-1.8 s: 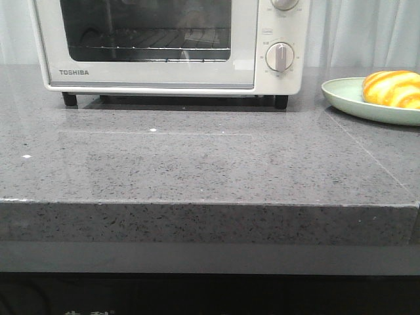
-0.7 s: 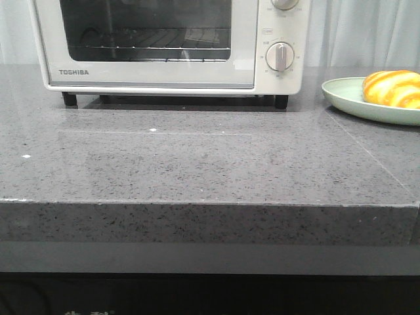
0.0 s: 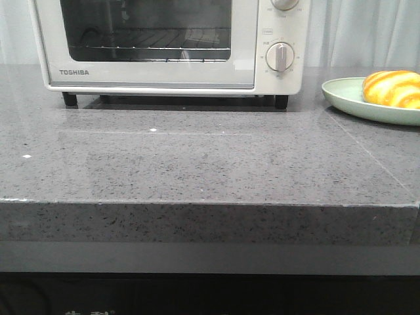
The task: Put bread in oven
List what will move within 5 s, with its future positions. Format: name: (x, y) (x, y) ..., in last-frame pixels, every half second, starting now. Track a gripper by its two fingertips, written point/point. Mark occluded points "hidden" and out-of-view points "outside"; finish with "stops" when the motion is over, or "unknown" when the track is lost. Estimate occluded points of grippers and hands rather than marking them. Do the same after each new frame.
oven door with glass window: (146, 39) (146, 39) (146, 39) (146, 39) (146, 39) (146, 39) (145, 40) (140, 71) (135, 112) stops

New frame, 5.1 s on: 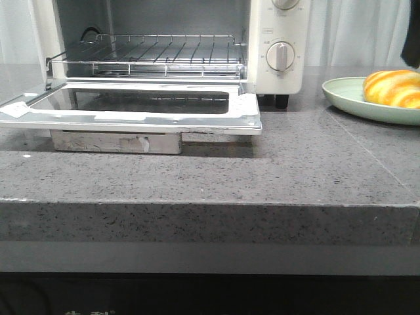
yellow croissant: (395, 89) (395, 89) (390, 89) (390, 46) (347, 7) (222, 15) (172, 23) (164, 35) stops
robot's right gripper: (417, 57)/outside (388, 96)/outside (383, 106)/(413, 106) (405, 66)/outside (382, 9)/(417, 10) (210, 32)/(247, 36) (155, 32)/(187, 32) (146, 40)/(191, 39) outside outside outside

